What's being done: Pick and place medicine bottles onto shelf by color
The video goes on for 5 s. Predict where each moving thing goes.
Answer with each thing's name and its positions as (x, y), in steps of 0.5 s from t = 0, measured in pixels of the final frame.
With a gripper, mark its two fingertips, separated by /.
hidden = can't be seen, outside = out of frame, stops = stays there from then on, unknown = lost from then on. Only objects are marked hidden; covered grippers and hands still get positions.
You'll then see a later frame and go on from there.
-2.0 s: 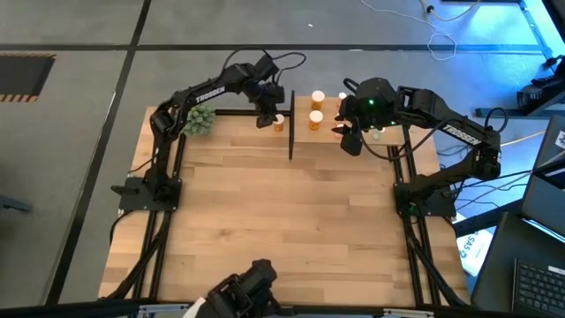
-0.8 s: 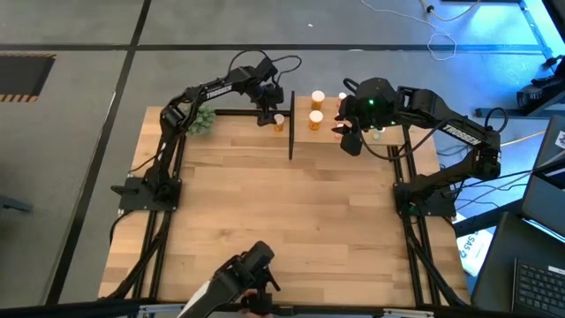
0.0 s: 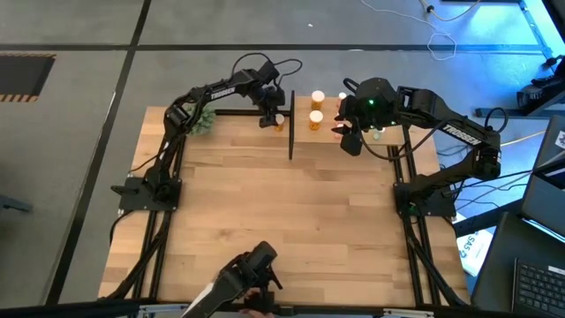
orange pill bottle with white cap: (278, 123) (278, 123) (279, 123) (279, 123) (279, 123) (275, 123) (270, 115) (269, 111) (279, 116) (296, 122) (306, 129)
robot's left gripper: (279, 112)/(279, 125) (280, 113)/(280, 127) (280, 114)/(281, 127) (280, 115)/(280, 125) (279, 116)/(280, 124) (274, 120)/(275, 128) (269, 110)/(270, 119) (268, 104)/(269, 114) (279, 109)/(280, 121) (299, 112)/(299, 125) (307, 123)/(307, 135)
robot's right gripper: (332, 130)/(335, 120) (332, 130)/(335, 120) (332, 130)/(335, 120) (332, 130)/(335, 120) (332, 130)/(335, 120) (332, 130)/(335, 120) (332, 130)/(335, 120) (332, 130)/(335, 120) (328, 126)/(332, 117) (327, 125)/(331, 116) (333, 142)/(334, 132)

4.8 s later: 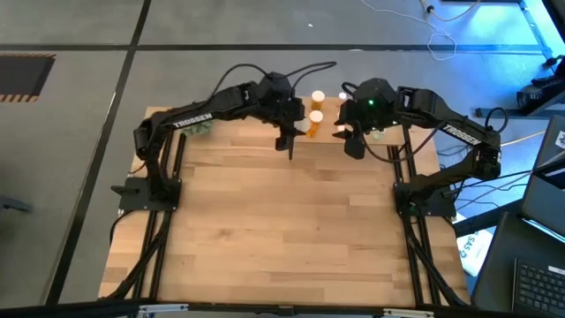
robot's right gripper: (332, 134)/(335, 124) (326, 143)/(327, 134) (313, 144)/(315, 135) (311, 138)/(314, 129) (313, 132)/(316, 123) (314, 129)/(317, 120) (320, 127)/(323, 118) (318, 131)/(321, 121) stops

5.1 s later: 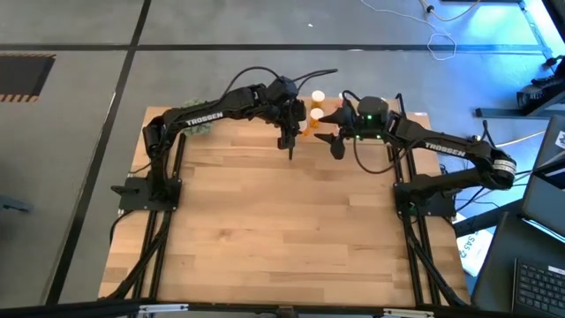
robot's right gripper: (315, 134)/(319, 120) (308, 139)/(311, 125) (304, 139)/(307, 124) stops

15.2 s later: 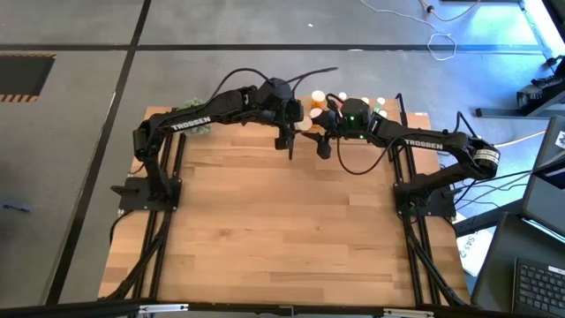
orange pill bottle with white cap: (305, 126) (305, 126) (305, 124) (314, 124) (318, 129) (321, 134) (322, 137) (316, 134) stops
robot's left gripper: (302, 112)/(303, 129) (290, 117)/(291, 135) (285, 116)/(287, 133) (284, 115)/(286, 132) (284, 115)/(286, 132) (284, 114)/(286, 131) (283, 111)/(285, 128) (283, 111)/(285, 128) (283, 111)/(285, 128) (282, 112)/(284, 129) (285, 120)/(285, 137)
robot's right gripper: (302, 133)/(305, 122) (302, 133)/(305, 122) (301, 131)/(305, 122) (305, 134)/(307, 125) (321, 137)/(324, 129) (325, 130)/(333, 123) (313, 139)/(322, 132) stops

